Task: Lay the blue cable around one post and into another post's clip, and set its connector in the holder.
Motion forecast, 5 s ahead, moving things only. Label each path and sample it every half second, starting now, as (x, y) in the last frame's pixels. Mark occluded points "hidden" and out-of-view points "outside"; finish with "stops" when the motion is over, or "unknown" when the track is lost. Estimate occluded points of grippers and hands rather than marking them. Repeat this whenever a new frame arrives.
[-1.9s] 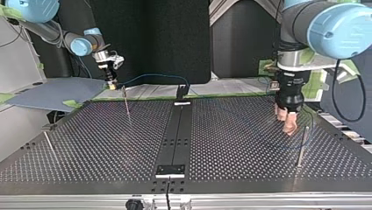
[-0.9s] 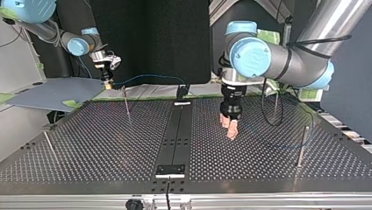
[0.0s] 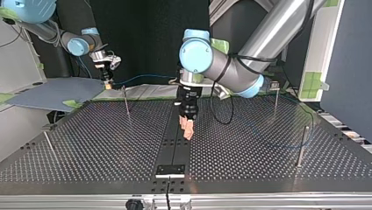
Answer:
robot's left gripper: (186, 124) (167, 109) (153, 85) (143, 56) (143, 55) (147, 62) (146, 64) (156, 59) (150, 61) (150, 67) (152, 73)

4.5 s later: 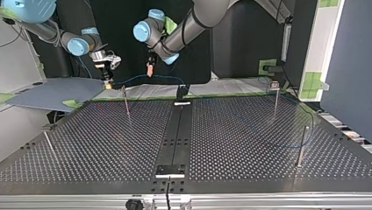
blue cable: (232, 113) (232, 113) (231, 113) (230, 113) (228, 113) (227, 114) (226, 114) (226, 115) (226, 116) (225, 117) (224, 118)
robot's left gripper: (150, 67) (152, 73) (156, 75) (149, 82) (145, 85) (141, 86) (140, 90) (143, 88) (145, 89) (144, 94) (148, 96)
robot's right gripper: (110, 85) (110, 85) (109, 85) (104, 84) (98, 83) (95, 85) (94, 87) (94, 87) (93, 89) (91, 90) (87, 95)

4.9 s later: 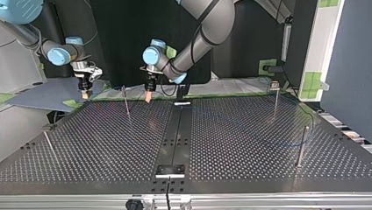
robot's left gripper: (148, 95) (147, 98) (151, 100) (149, 94) (147, 87) (146, 84) (140, 87) (138, 88) (137, 87) (133, 87) (131, 87)

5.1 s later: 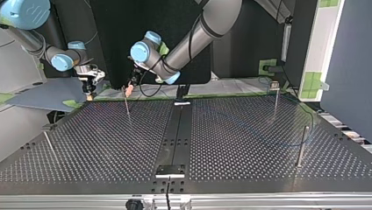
robot's left gripper: (130, 87) (128, 86) (128, 85) (128, 86) (128, 86) (132, 90) (122, 78) (123, 65) (147, 68) (181, 81) (214, 86)

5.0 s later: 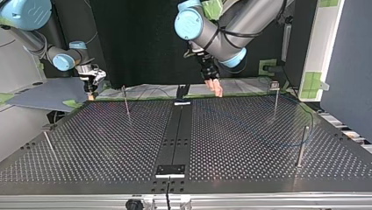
robot's left gripper: (214, 86) (239, 85) (257, 86) (270, 83) (283, 102) (305, 107) (321, 112) (315, 124) (315, 137) (315, 138) (312, 142)

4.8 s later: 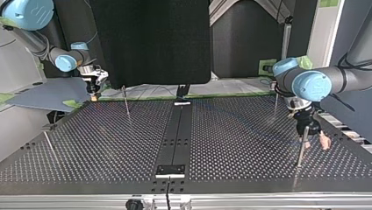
blue cable: (224, 110) (224, 110) (223, 110) (222, 111) (221, 112) (220, 113) (218, 113) (211, 114) (204, 114) (198, 113) (198, 113)
robot's right gripper: (96, 97) (96, 97) (96, 97) (86, 97) (82, 103) (82, 106) (85, 102) (68, 119) (49, 118) (34, 118) (40, 117)

